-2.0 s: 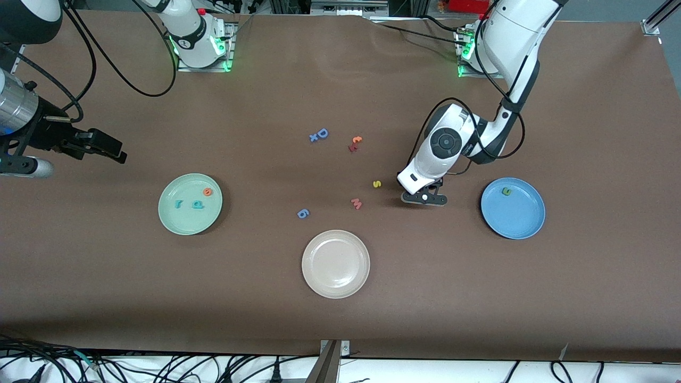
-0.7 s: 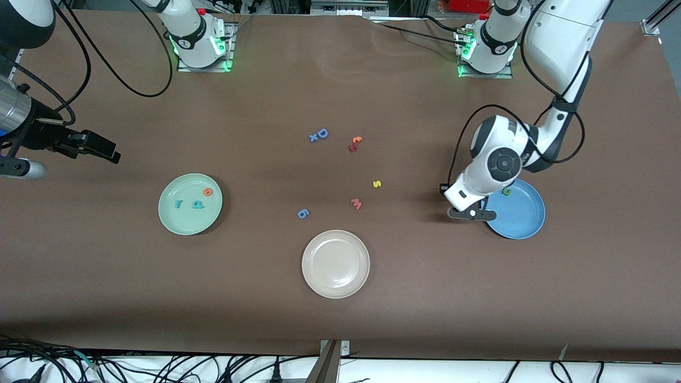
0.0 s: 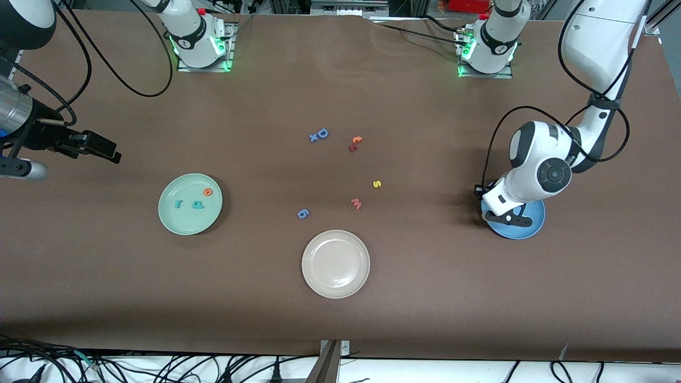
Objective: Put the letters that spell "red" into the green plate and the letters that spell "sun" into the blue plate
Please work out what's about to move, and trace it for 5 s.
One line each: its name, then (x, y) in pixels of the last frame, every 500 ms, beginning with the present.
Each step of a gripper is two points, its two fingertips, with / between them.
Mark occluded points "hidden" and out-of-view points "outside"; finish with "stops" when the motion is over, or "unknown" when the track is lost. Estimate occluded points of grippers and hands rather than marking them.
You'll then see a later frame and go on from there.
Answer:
robot's left gripper: (480, 195)/(489, 196) (495, 199)/(503, 201) (497, 199)/(516, 203) (481, 198)/(509, 202) (449, 193)/(477, 194) (405, 187)/(433, 185) (381, 180)/(408, 176) (370, 185)/(397, 180) (363, 184)/(389, 180) (369, 185)/(384, 183) (371, 186)/(385, 184)

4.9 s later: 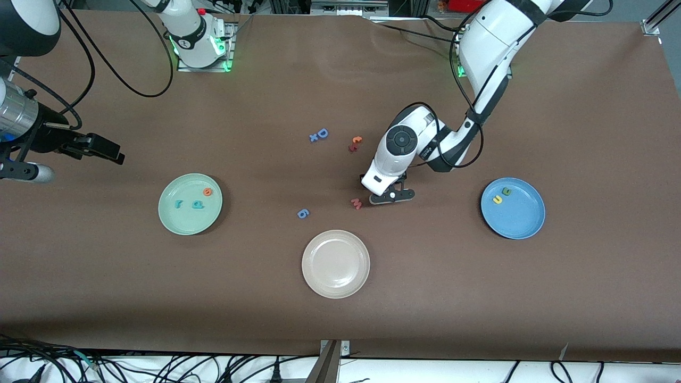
robot's left gripper: (370, 186)/(385, 184) (374, 186)/(381, 185) (374, 187)/(381, 185) (396, 201)/(404, 200) (443, 206)/(451, 206) (479, 200)/(488, 200) (498, 198)/(507, 198) (494, 203)/(523, 204) (508, 207)/(540, 208) (525, 207)/(561, 213) (542, 198)/(582, 205)

